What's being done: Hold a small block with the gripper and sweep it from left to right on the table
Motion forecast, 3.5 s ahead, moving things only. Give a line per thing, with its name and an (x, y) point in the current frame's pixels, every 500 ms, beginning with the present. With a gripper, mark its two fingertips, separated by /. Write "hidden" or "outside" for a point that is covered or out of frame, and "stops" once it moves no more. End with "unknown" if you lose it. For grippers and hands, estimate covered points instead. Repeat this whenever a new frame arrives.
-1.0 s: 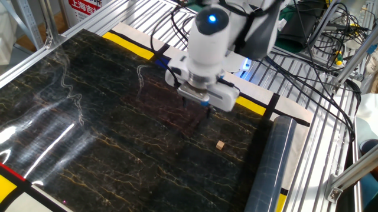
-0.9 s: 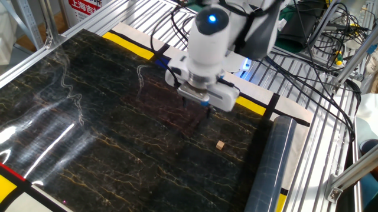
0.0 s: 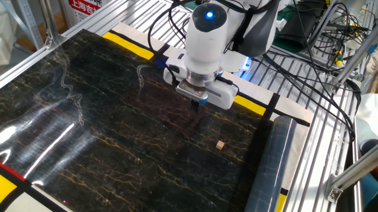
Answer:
gripper: (195, 115)/(218, 127) (190, 110)/(190, 110) (182, 110)/(182, 110) (165, 108)/(165, 108) (146, 103)/(146, 103) (146, 100)/(146, 100) (154, 97)/(154, 97) (155, 98)/(155, 98)

